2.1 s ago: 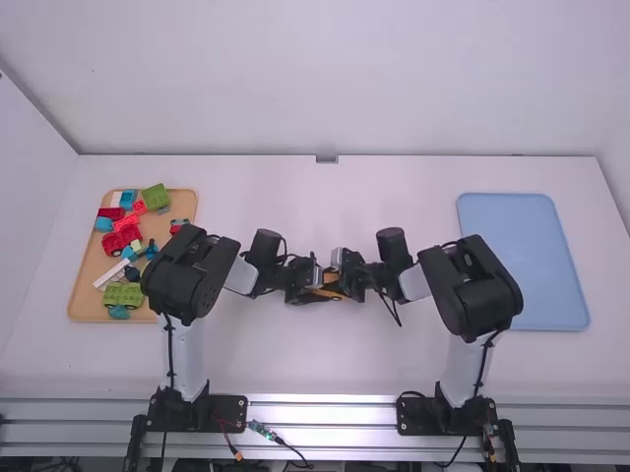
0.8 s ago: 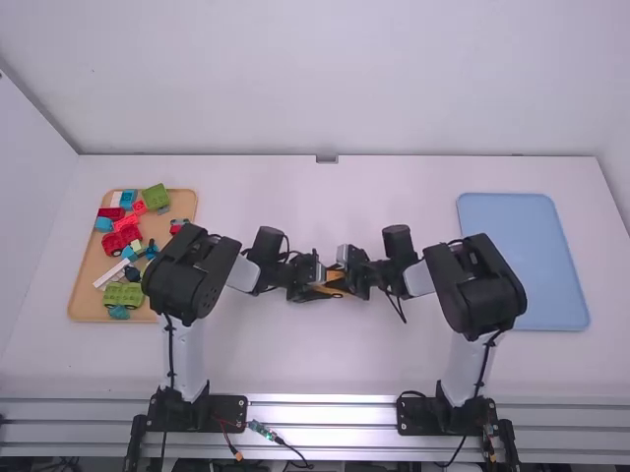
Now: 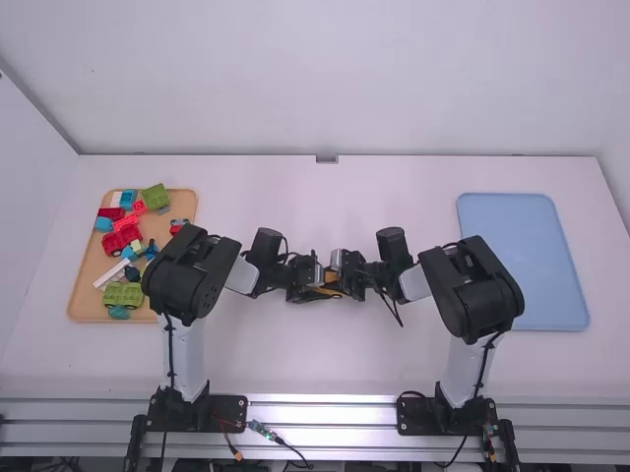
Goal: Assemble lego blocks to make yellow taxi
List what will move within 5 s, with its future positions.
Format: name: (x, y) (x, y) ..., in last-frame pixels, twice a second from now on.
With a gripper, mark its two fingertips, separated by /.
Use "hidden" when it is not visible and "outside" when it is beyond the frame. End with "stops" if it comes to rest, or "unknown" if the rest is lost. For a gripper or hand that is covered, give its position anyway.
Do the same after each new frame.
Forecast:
robot's left gripper: (330, 273)/(330, 294) (330, 274)/(329, 296) (330, 272)/(330, 294) (330, 272)/(329, 294) (330, 272)/(329, 294) (330, 272)/(329, 294) (329, 272)/(329, 294) (330, 272)/(329, 294) (330, 271)/(329, 293) (329, 269)/(329, 290) (327, 256)/(330, 292)
robot's right gripper: (320, 285)/(321, 274) (320, 286)/(321, 276) (319, 284)/(320, 274) (319, 284)/(320, 273) (319, 284)/(320, 274) (319, 284)/(320, 273) (319, 286)/(320, 273) (320, 290)/(322, 271) (331, 283)/(335, 260) (358, 264)/(378, 234) (364, 258)/(389, 231)

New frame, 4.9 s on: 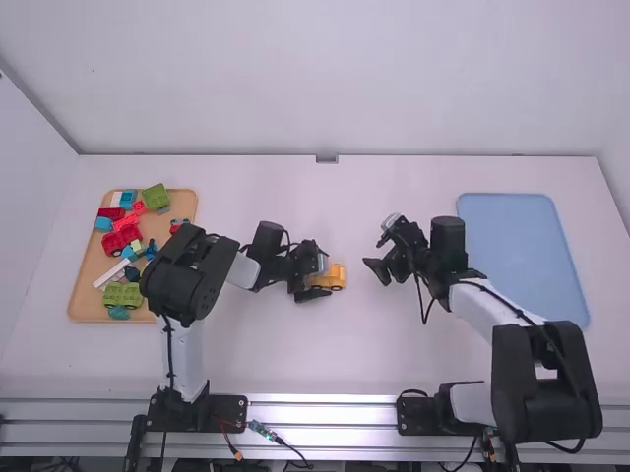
yellow lego car base with wheels: (327, 279) (327, 279) (327, 279) (327, 279) (326, 280) (359, 254) (445, 235) (483, 251) (497, 259) stops
yellow lego roof block: (330, 271) (330, 271) (330, 271) (330, 271) (328, 273) (362, 248) (449, 230) (487, 248) (501, 256) stops
robot's left gripper: (327, 256)/(330, 292) (308, 251)/(315, 288) (285, 231)/(300, 269) (263, 223)/(283, 257) stops
robot's right gripper: (364, 258)/(389, 231) (367, 268)/(391, 240) (344, 298)/(354, 263) (318, 297)/(321, 260) (315, 288)/(317, 268) (330, 274)/(336, 256) (434, 235)/(455, 225) (494, 250)/(518, 249) (484, 243)/(505, 242) (481, 246)/(515, 246) (482, 241)/(521, 243)

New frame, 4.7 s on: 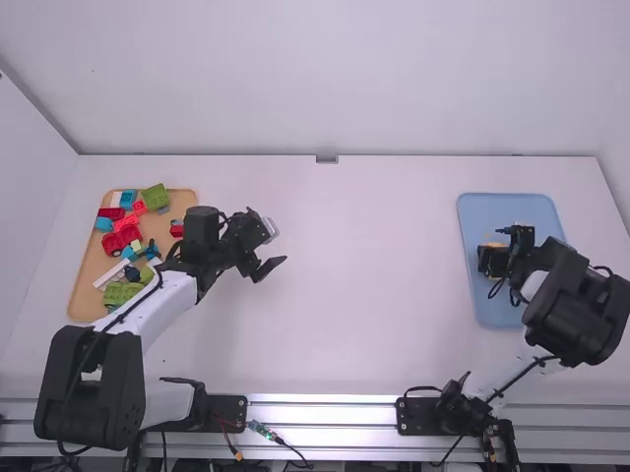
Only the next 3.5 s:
robot's left gripper: (263, 223)/(285, 257) (262, 215)/(286, 247) (229, 217)/(267, 227) (205, 203)/(243, 207) (195, 210)/(223, 212) (203, 255)/(215, 255) (213, 285)/(213, 285) (209, 278)/(209, 278)
robot's right gripper: (480, 247)/(517, 247) (476, 229)/(517, 228) (427, 219)/(469, 215) (431, 204)/(472, 201) (443, 207)/(473, 208) (447, 250)/(460, 251) (446, 280)/(446, 280) (450, 275)/(450, 275)

